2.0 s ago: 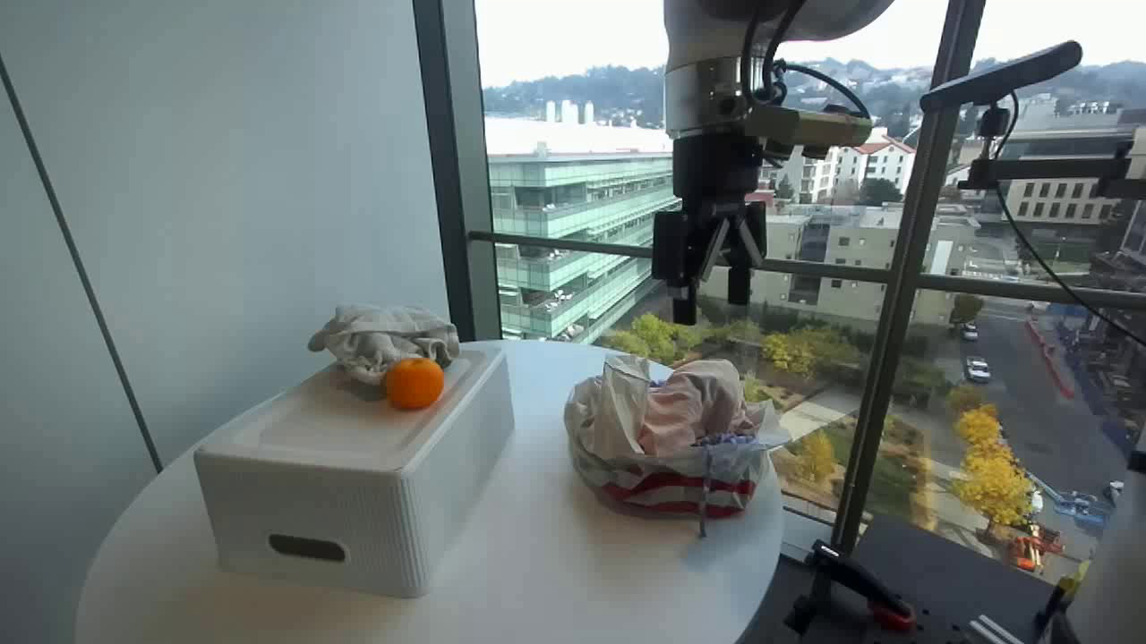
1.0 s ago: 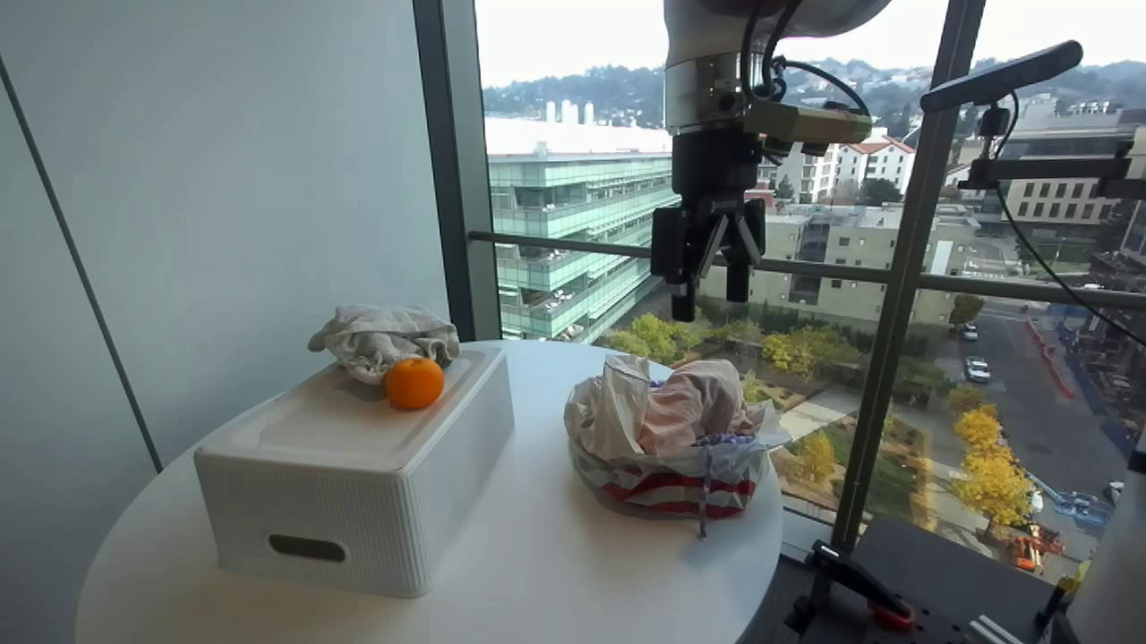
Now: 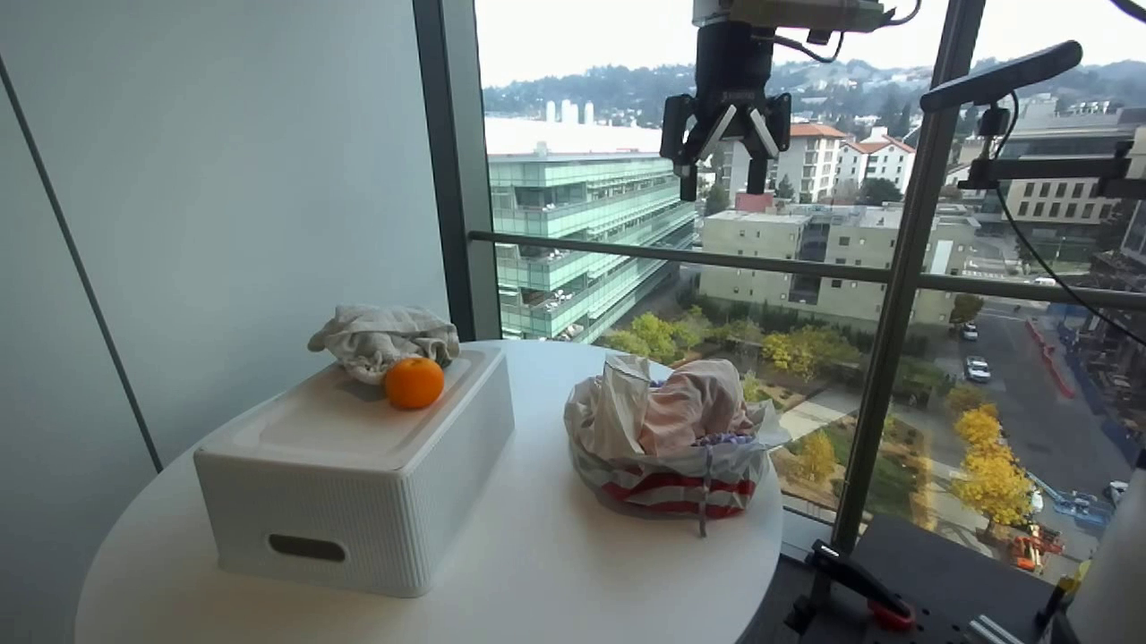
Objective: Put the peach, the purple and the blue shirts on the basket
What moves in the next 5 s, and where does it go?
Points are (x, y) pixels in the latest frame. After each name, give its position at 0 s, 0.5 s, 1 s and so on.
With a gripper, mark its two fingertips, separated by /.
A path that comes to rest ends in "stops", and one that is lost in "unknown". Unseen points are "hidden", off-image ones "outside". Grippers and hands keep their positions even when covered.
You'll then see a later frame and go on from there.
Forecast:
peach shirt: (691, 408) (691, 408) (691, 408) (692, 409) (693, 411) (691, 410) (691, 410) (694, 408) (714, 383) (735, 233) (614, 125)
gripper: (753, 194)/(692, 202) (713, 283)/(658, 290) (721, 341)/(662, 349) (730, 397)/(667, 401) (743, 407)/(682, 408) (729, 399)/(672, 395) (713, 413)/(673, 409) (690, 412)/(679, 411) (722, 355)/(713, 355) (742, 205)/(732, 206) (621, 84)/(610, 86)

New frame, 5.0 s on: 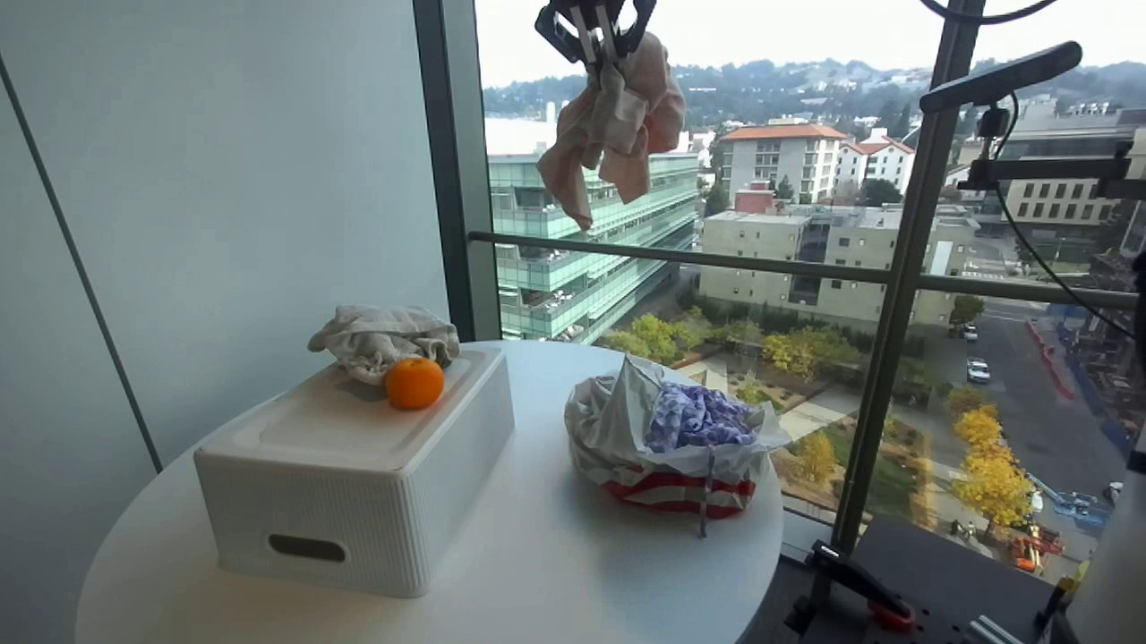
peach shirt: (614, 125) (450, 153) (344, 276) (367, 356) (362, 374) stops
gripper: (621, 84)/(610, 86) (451, 99)/(439, 101) (351, 221)/(339, 224) (368, 261)/(338, 273) (434, 171)/(368, 184) (554, 191)/(489, 199) (658, 289)/(592, 297) (752, 381)/(684, 383) (742, 397)/(682, 393) (717, 402)/(665, 398) (687, 442)/(638, 437)

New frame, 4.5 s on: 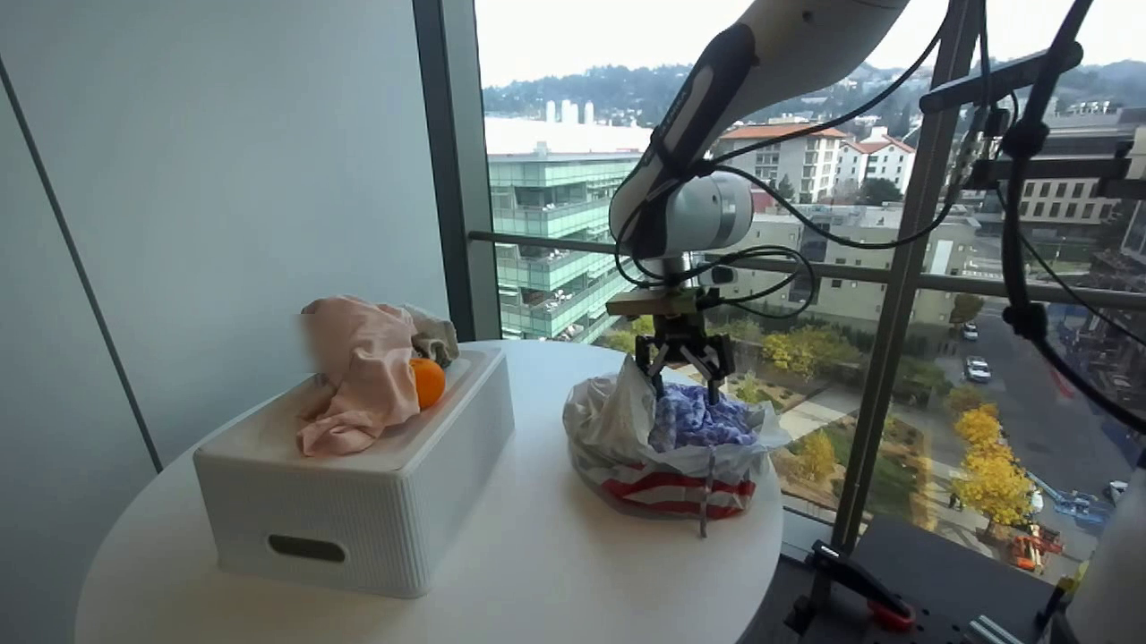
gripper: (715, 403)/(663, 399) (686, 445)/(636, 441) (659, 443)/(630, 442) (657, 369)/(657, 369) (682, 382)/(661, 387) (675, 417)/(629, 417) (673, 415)/(625, 413) (659, 436)/(628, 434) (661, 445)/(657, 445) (695, 432)/(693, 432) (706, 385)/(705, 384)

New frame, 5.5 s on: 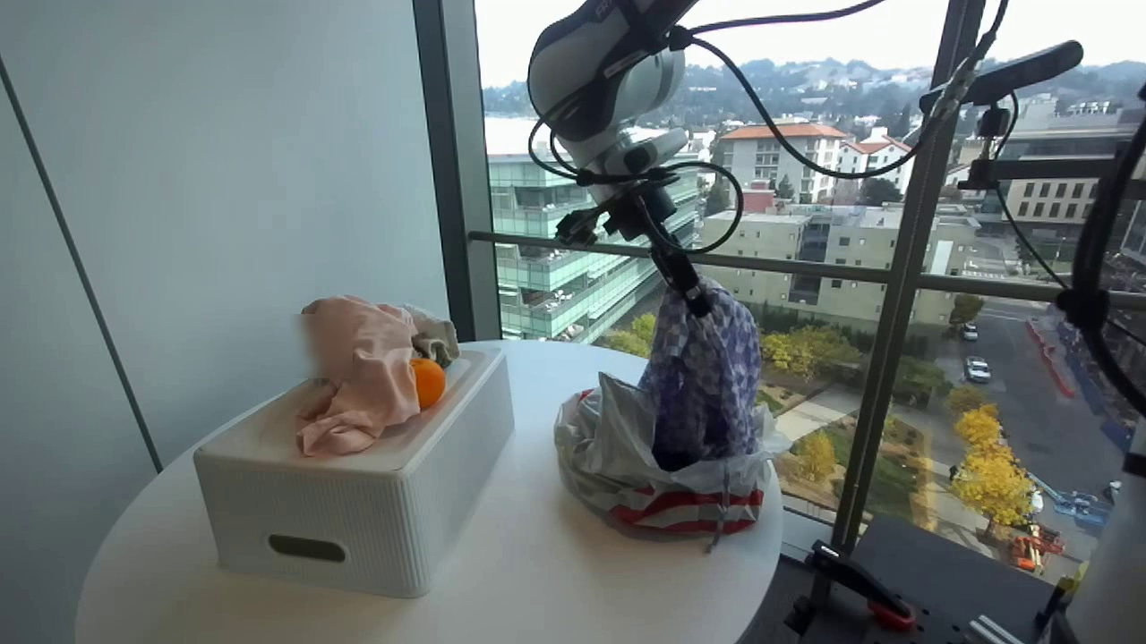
purple patterned shirt: (705, 381) (651, 320) (570, 270) (472, 233) (418, 286) (418, 334) (418, 357) (417, 375) stops
gripper: (706, 313)/(706, 312) (639, 203)/(639, 203) (526, 121)/(526, 120) (425, 56)/(424, 53) (367, 111)/(367, 109) (367, 177)/(365, 175) (348, 248)/(347, 246) (349, 323)/(347, 322) (369, 304)/(346, 301) (419, 208)/(364, 212) (551, 195)/(504, 213)

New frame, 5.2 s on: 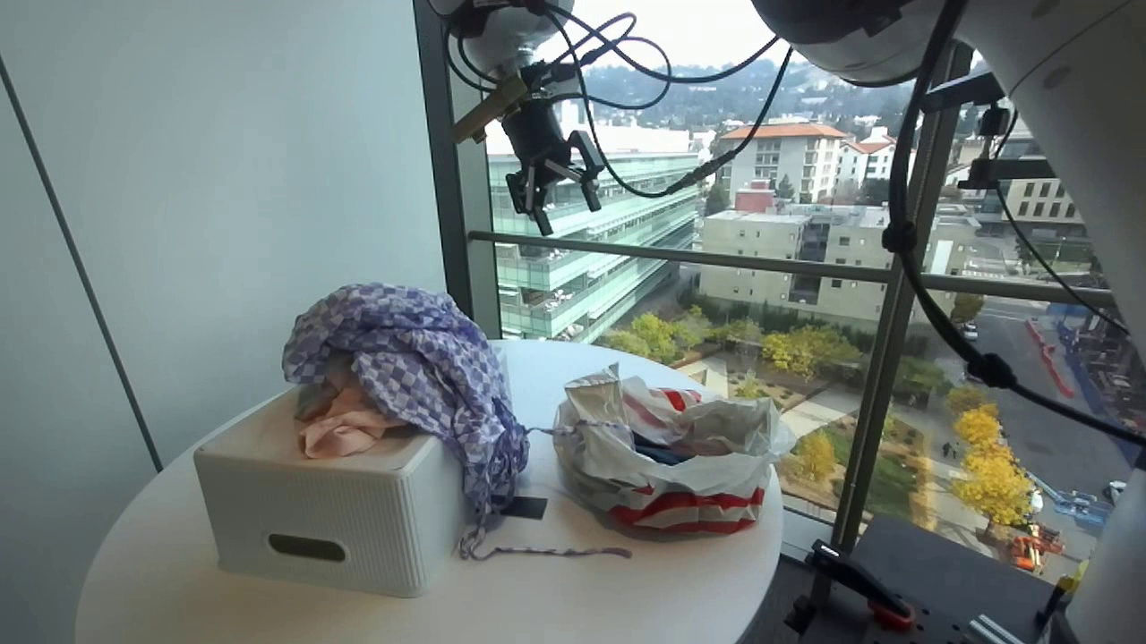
gripper: (596, 211)/(552, 234) (598, 218)/(554, 241) (579, 243)/(536, 251) (607, 278)/(567, 277) (661, 343)/(619, 338) (701, 442)/(659, 423) (675, 463)/(645, 431) (665, 461)/(636, 426) (645, 447)/(612, 409) (598, 443)/(559, 410) (642, 448)/(600, 423)

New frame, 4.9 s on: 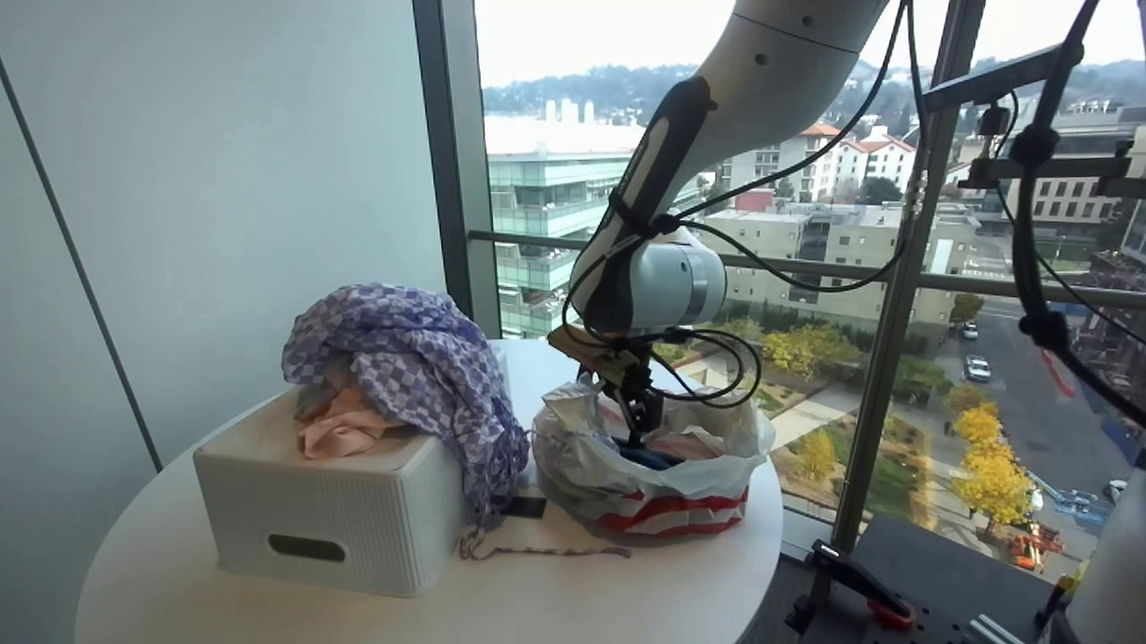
dark blue shirt: (646, 469) (646, 469) (645, 474) (645, 474) (647, 472) (681, 454) (706, 420) (703, 379) (700, 338) (652, 304) (682, 367)
white and red plastic bag: (650, 458) (650, 458) (645, 465) (645, 465) (646, 465) (673, 461) (688, 446) (679, 424) (669, 402) (603, 359) (616, 401)
gripper: (631, 446)/(591, 419) (647, 459)/(599, 439) (649, 472)/(598, 460) (643, 481)/(604, 473) (633, 480)/(623, 479) (664, 443)/(656, 442) (721, 384)/(713, 384) (726, 327)/(719, 325) (712, 251)/(705, 247) (655, 210)/(650, 204) (680, 287)/(675, 284)

